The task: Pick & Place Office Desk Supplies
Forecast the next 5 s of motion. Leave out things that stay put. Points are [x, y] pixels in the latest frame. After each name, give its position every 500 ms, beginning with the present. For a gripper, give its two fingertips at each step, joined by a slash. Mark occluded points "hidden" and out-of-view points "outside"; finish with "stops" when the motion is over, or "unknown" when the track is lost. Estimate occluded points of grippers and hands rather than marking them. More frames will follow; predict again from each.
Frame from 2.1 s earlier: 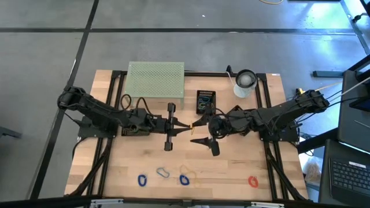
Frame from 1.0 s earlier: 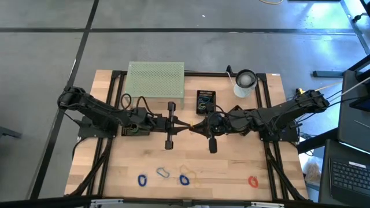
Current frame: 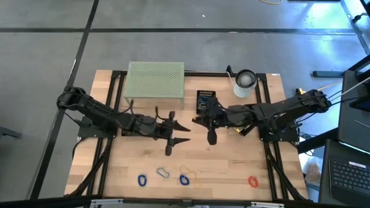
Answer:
yellow rubber band: [193, 120] [202, 102] hidden hidden [200, 106] stops
light blue rubber band: [163, 172] [163, 172] [163, 172] [163, 172] [163, 172] [163, 172] [163, 172] [163, 172] [163, 172] [172, 165] [182, 159]
robot's left gripper: [191, 131]/[190, 139] [187, 139]/[187, 147] [186, 144]/[185, 152] [185, 147]/[184, 154] [183, 147]/[182, 154] [165, 151]/[165, 158] [163, 168]/[161, 176] [163, 168]/[160, 176] [161, 170]/[159, 174] [165, 173]/[165, 173] [180, 161]/[180, 161]
robot's right gripper: [192, 120]/[192, 120] [202, 104]/[202, 104] [204, 100]/[204, 100] [204, 102]/[206, 100] [204, 105]/[210, 99] [203, 113]/[208, 107] [201, 124]/[205, 117] [201, 128]/[205, 121] [201, 128]/[205, 121] [200, 128]/[204, 121] [199, 131]/[202, 123]

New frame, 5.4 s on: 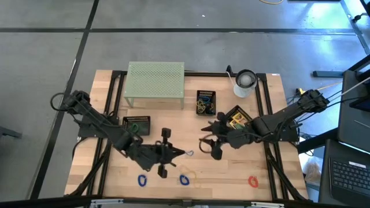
light blue rubber band: [189, 153] [192, 158] [196, 162] [196, 160] [195, 159] [194, 158] [192, 146] [190, 131] hidden hidden hidden
robot's left gripper: [184, 152]/[184, 152] [189, 161]/[189, 161] [194, 161]/[194, 161] [190, 160]/[190, 161] [191, 158]/[191, 158] [192, 158]/[192, 158] [190, 153]/[190, 157] [183, 140]/[185, 148] [182, 142]/[184, 149] stops
robot's right gripper: [200, 139]/[202, 130] [195, 155]/[194, 144] [194, 167]/[190, 156] [195, 170]/[191, 159] [194, 168]/[191, 161] [191, 161]/[191, 161] [190, 145]/[190, 145] [194, 120]/[194, 120] [202, 100]/[202, 100] [204, 99]/[204, 98] [202, 100]/[205, 97]

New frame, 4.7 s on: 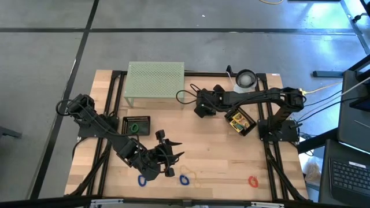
dark blue hair tie: [142, 180] [142, 180] hidden hidden [142, 180] [142, 180] [147, 177] [162, 170] [189, 166] [188, 164] [169, 148]
robot's left gripper: [182, 144]/[184, 151] [182, 145]/[184, 153] [160, 156]/[161, 163] [145, 166]/[146, 175] [143, 170]/[142, 179] [142, 170]/[141, 178] [143, 172]/[143, 173] [163, 166]/[163, 167] [190, 162]/[190, 163] [190, 159]/[190, 160] [178, 146]/[179, 147]
robot's right gripper: [203, 99]/[204, 98] [202, 101]/[206, 96] [199, 112]/[204, 106] [198, 132]/[202, 125] [199, 139]/[203, 132] stops

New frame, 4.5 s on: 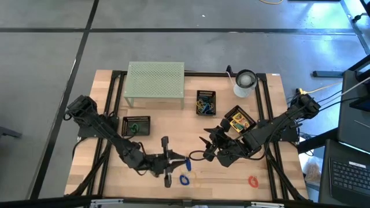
dark blue hair tie: [188, 164] [169, 148] hidden hidden hidden [140, 125] stops
dark blue hair tie: [184, 180] [184, 180] [184, 180] [184, 180] [184, 180] [184, 180] [184, 180] [184, 180] [183, 180] [181, 176] [180, 168]
robot's left gripper: [190, 159]/[190, 160] [178, 146]/[179, 147] [146, 127]/[147, 127] [136, 120]/[138, 122] [137, 120]/[140, 125] [161, 139]/[162, 146] [178, 169]/[174, 177] [184, 181]/[179, 188] [180, 181]/[177, 184] [178, 184]/[178, 185] [180, 177]/[180, 177]
robot's right gripper: [200, 137]/[204, 129] [200, 137]/[204, 129] [200, 137]/[204, 129] [200, 137]/[204, 129] [200, 138]/[204, 131] [196, 157]/[199, 149] [194, 158]/[196, 151] [193, 156]/[196, 148] [193, 155]/[196, 147] [193, 155]/[196, 147] [193, 151]/[196, 144]

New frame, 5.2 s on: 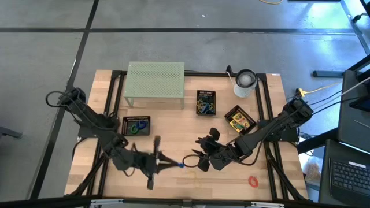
dark blue hair tie: [180, 165] [176, 138] [165, 124] hidden hidden hidden hidden hidden hidden hidden hidden
robot's left gripper: [178, 164]/[178, 165] [175, 140]/[175, 141] [164, 124]/[164, 125] [141, 122]/[141, 123] [139, 122]/[140, 123] [139, 120]/[141, 125] [146, 119]/[148, 124] [152, 120]/[154, 125] [154, 122]/[156, 127] stops
robot's right gripper: [192, 150]/[196, 142] [187, 148]/[190, 141] [186, 146]/[189, 138] [183, 135]/[187, 127] [182, 127]/[186, 120] [180, 130]/[184, 123] [186, 151]/[186, 144] [191, 164]/[190, 156] [187, 172]/[185, 164] [186, 169]/[183, 162] [185, 165]/[184, 162]

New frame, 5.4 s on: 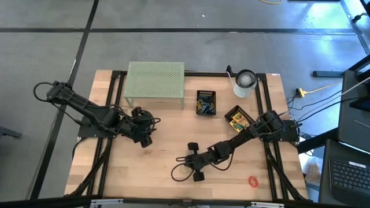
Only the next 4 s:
yellow rubber band: [188, 171] [190, 171] [191, 172] [191, 172] [191, 172] [191, 172] [187, 169] [184, 154] [186, 135]
robot's right gripper: [185, 163]/[185, 163] [184, 164]/[184, 164] [184, 152]/[184, 152] [186, 170]/[186, 166] [186, 179]/[184, 170] [185, 175]/[184, 170] [184, 173]/[184, 172] [181, 155]/[181, 155] [187, 131]/[187, 131]

